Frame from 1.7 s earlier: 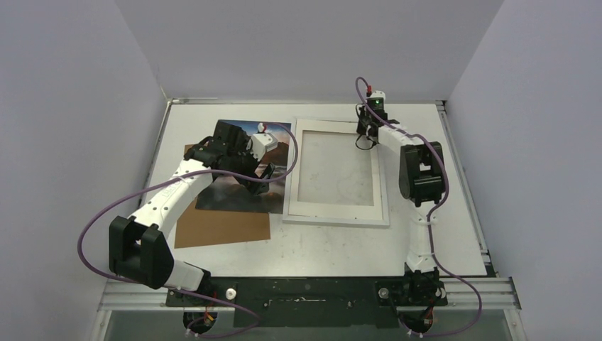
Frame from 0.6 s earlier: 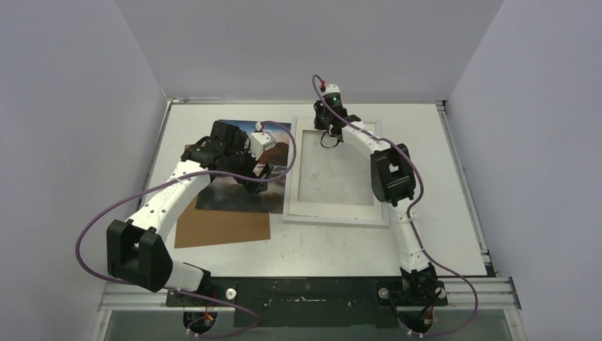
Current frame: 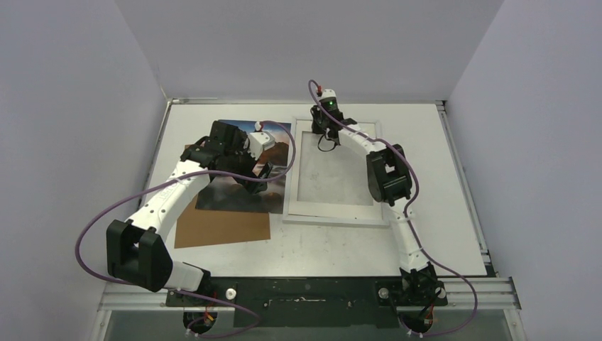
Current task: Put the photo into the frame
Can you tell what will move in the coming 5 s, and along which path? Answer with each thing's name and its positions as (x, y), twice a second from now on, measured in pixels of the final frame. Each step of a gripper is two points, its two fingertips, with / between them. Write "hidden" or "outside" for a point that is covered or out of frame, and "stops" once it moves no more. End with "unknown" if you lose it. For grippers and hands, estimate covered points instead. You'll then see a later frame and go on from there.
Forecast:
robot's left gripper: (249, 169)/(267, 188) (246, 168)/(265, 186) (238, 168)/(257, 183) stops
robot's right gripper: (311, 127)/(314, 127) (299, 156)/(301, 155) (298, 187)/(300, 187) (291, 200)/(293, 199) (293, 207)/(295, 206) (293, 208)/(295, 207) (294, 208)/(296, 207) (294, 208)/(296, 208) (289, 203)/(291, 202) (293, 210)/(295, 209) (293, 211)/(295, 210)

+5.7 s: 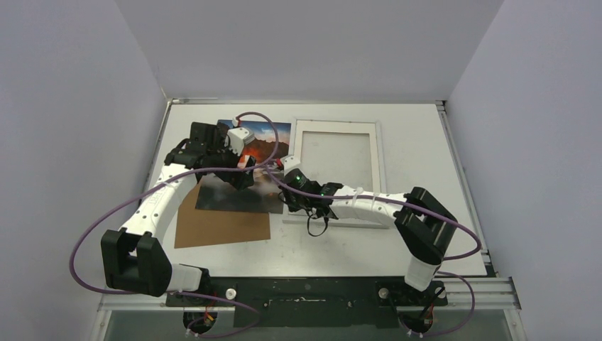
robot's left gripper: (233, 167)/(254, 183) (234, 170)/(254, 184) (230, 171)/(251, 182) (229, 169)/(250, 180) (236, 171)/(255, 183) (254, 182)/(272, 192) (240, 177)/(260, 183) (234, 171)/(254, 177) stops

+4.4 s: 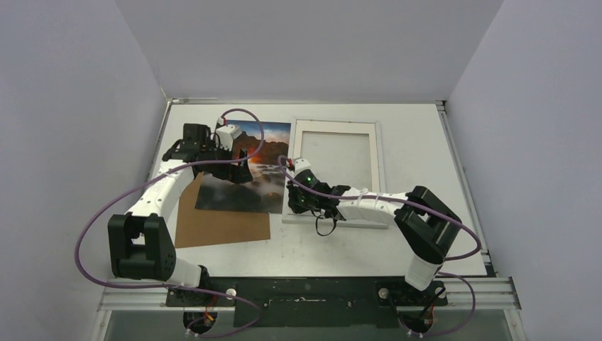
robot's left gripper: (232, 171)/(253, 178) (232, 171)/(252, 178) (230, 175)/(250, 182) (227, 173)/(247, 179) (223, 171)/(244, 177) (221, 173)/(242, 178) (246, 168)/(263, 176) (257, 166)/(273, 175) (231, 169)/(249, 174) (213, 160)/(235, 163) (204, 162)/(226, 165)
robot's right gripper: (290, 204)/(292, 203) (292, 207)/(293, 206) (303, 206)/(304, 205) (298, 197)/(300, 196) (337, 183)/(339, 182) (361, 200)/(363, 200) (332, 187)/(334, 187) (318, 180)/(320, 180) (315, 163)/(317, 162) (351, 166)/(354, 166) (331, 154)/(334, 153)

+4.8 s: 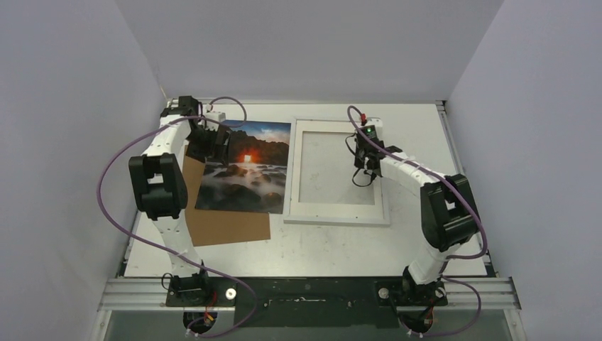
sunset landscape photo: (246, 165) (246, 165) (246, 165) (245, 166) (240, 169) (239, 169) (239, 169) (244, 164) (249, 161) (254, 157) (251, 154)
robot's left gripper: (206, 162)/(228, 165) (197, 177)/(218, 179) (191, 182)/(213, 182) (191, 185)/(211, 184) (185, 187)/(206, 189) (189, 186)/(209, 186) (193, 186)/(212, 185) (204, 184)/(220, 182) (213, 184)/(226, 178) (223, 184)/(231, 175) (230, 175)/(232, 168)
robot's right gripper: (360, 161)/(362, 162) (275, 154)/(278, 153) (269, 179)/(272, 178) (263, 182)/(266, 182) (266, 186)/(268, 186) (273, 194)/(275, 193) (265, 195)/(267, 195) (263, 196)/(265, 195) (262, 196)/(264, 195) (263, 196)/(265, 195) (272, 196)/(274, 195)

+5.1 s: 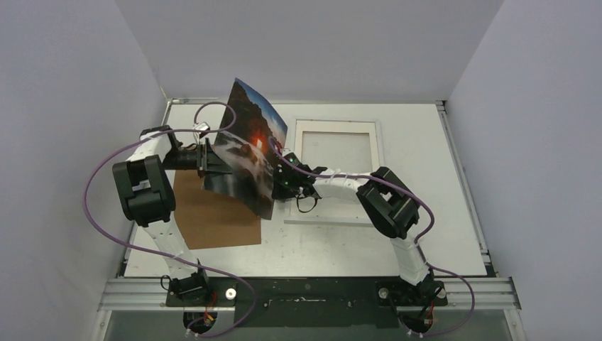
sunset landscape photo: (249, 153) (249, 154) (260, 116) (288, 124) (319, 158) (306, 155) (293, 152) (294, 153) (302, 163) (306, 167) (309, 169)
robot's left gripper: (233, 175)/(233, 169) (230, 171)/(231, 171) (239, 136)/(240, 137) (251, 153)/(252, 155) (253, 154)/(254, 155) (234, 131)/(235, 132) (229, 149)/(230, 150) (245, 176)/(246, 177) (253, 187)/(254, 188) (261, 190)/(262, 191) (267, 189)/(277, 206)
robot's right gripper: (273, 196)/(275, 195) (275, 193)/(280, 192) (277, 130)/(301, 131) (313, 111)/(336, 117) (307, 133)/(330, 145) (332, 91)/(359, 105) (317, 118)/(341, 131) (306, 154)/(327, 168) (301, 149)/(320, 164) (306, 154)/(322, 167) (323, 165)/(325, 166)

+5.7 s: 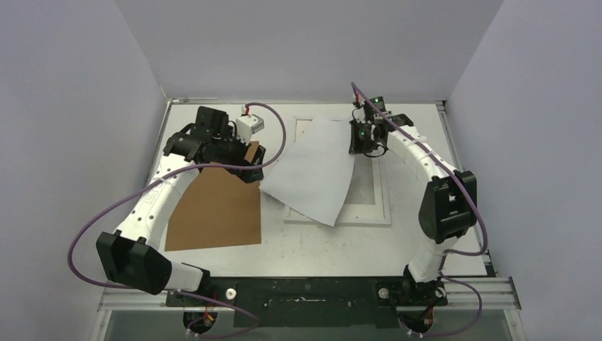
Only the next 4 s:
sunset landscape photo: (313, 170) (325, 176) (335, 170) stops
robot's left gripper: (243, 162)/(263, 177) (247, 169)/(266, 182) (250, 170)/(268, 182) (249, 170)/(267, 183) (248, 170)/(266, 183) (248, 170)/(266, 182) (248, 170)/(266, 182) (247, 170)/(265, 183) (210, 163)/(232, 171)
robot's right gripper: (350, 152)/(352, 152) (353, 159)/(355, 158) (360, 146)/(362, 145) (366, 144)/(368, 143) (364, 142)/(366, 141) (360, 143)/(363, 143) (355, 146)/(367, 142) (371, 148)/(391, 144) (321, 154)/(339, 150)

